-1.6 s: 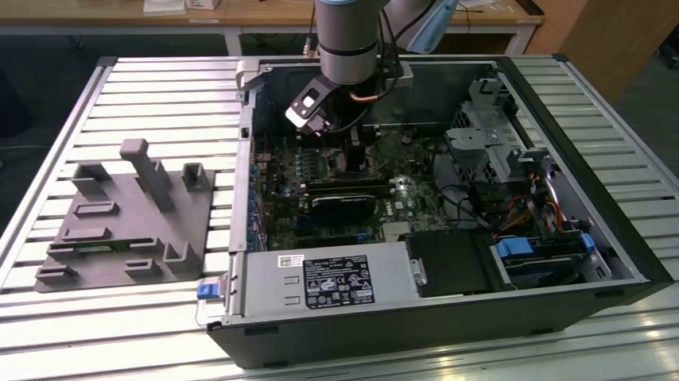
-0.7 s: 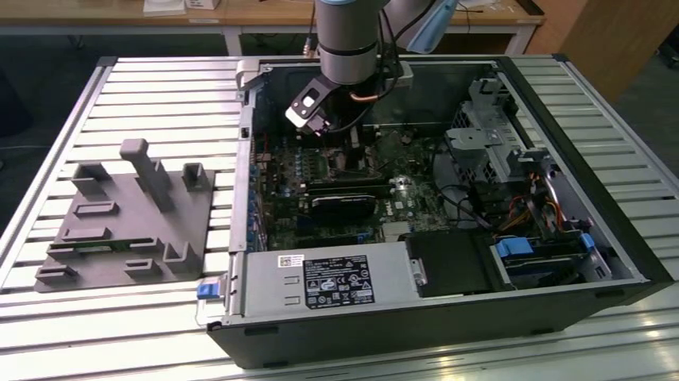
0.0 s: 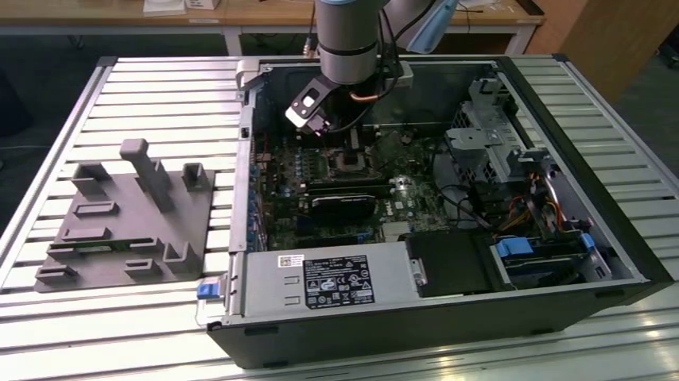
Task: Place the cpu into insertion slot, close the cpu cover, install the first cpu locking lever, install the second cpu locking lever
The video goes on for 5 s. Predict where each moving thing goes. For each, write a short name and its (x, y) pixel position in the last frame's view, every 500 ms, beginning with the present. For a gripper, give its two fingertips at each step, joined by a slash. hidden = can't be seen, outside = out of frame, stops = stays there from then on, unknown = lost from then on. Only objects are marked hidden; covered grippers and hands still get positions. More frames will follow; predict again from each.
gripper: (352, 167)/(352, 165) (352, 166)/(352, 166) (352, 166)/(352, 166) (352, 167)/(352, 166) (352, 167)/(352, 166) (352, 166)/(352, 166) (352, 164)/(352, 164) (353, 160)/(353, 160) (353, 156)/(353, 155) (354, 151)/(354, 151) (354, 149)/(354, 148)

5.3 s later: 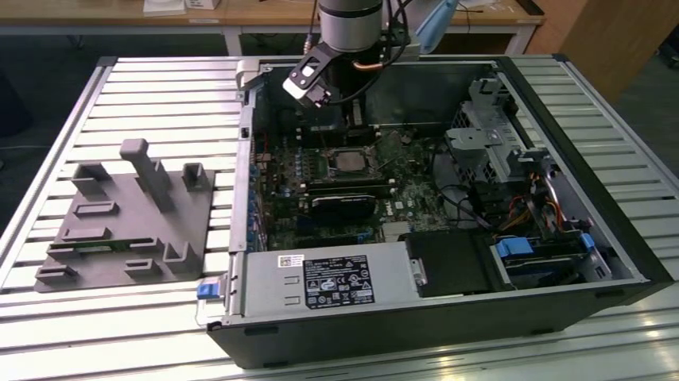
gripper: (354, 148)/(354, 148) (354, 148)/(354, 148) (354, 148)/(354, 148) (355, 146)/(354, 145) (355, 145)/(355, 145) (359, 145)/(359, 145) (366, 145)/(366, 144) (373, 144)/(373, 144) (380, 144)/(380, 144) (386, 144)/(386, 143) (392, 143)/(392, 143)

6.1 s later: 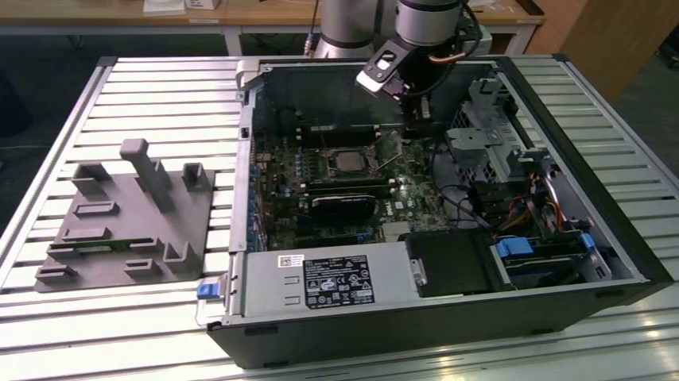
gripper: (408, 142)/(408, 142) (411, 142)/(411, 142) (412, 145)/(411, 144) (411, 148)/(411, 148) (411, 149)/(411, 149) (408, 150)/(408, 149) (405, 150)/(405, 150) (404, 150)/(404, 150) (402, 150)/(402, 150) (398, 149)/(398, 149) (394, 149)/(394, 148)

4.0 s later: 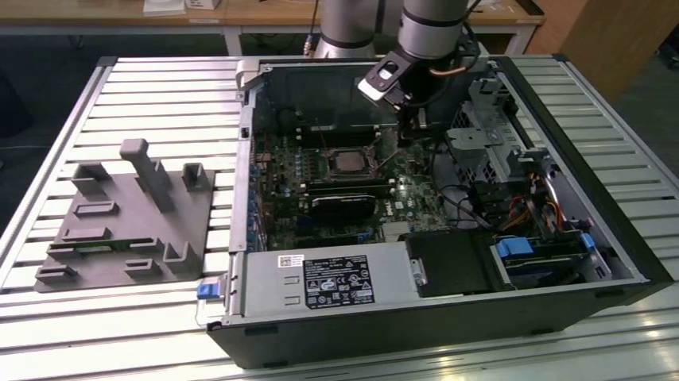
metal CPU socket cover: (385, 148) (382, 147) (379, 146) (375, 145) (370, 145) (358, 155) (350, 161) stops
gripper: (402, 150)/(402, 150) (398, 149)/(398, 149) (394, 149)/(394, 148) (388, 149)/(388, 148) (382, 149)/(382, 149) (378, 149)/(378, 149) (377, 149)/(377, 149) (375, 150)/(375, 150) (370, 152)/(370, 152) (364, 154)/(364, 154) (358, 156)/(357, 156)

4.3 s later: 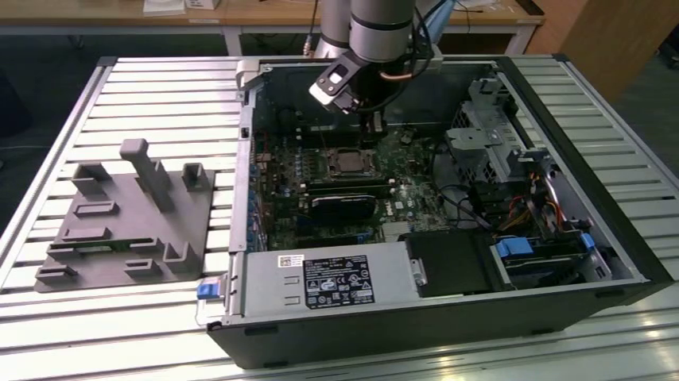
gripper: (366, 153)/(366, 153) (360, 155)/(360, 155) (354, 158)/(354, 158) stops

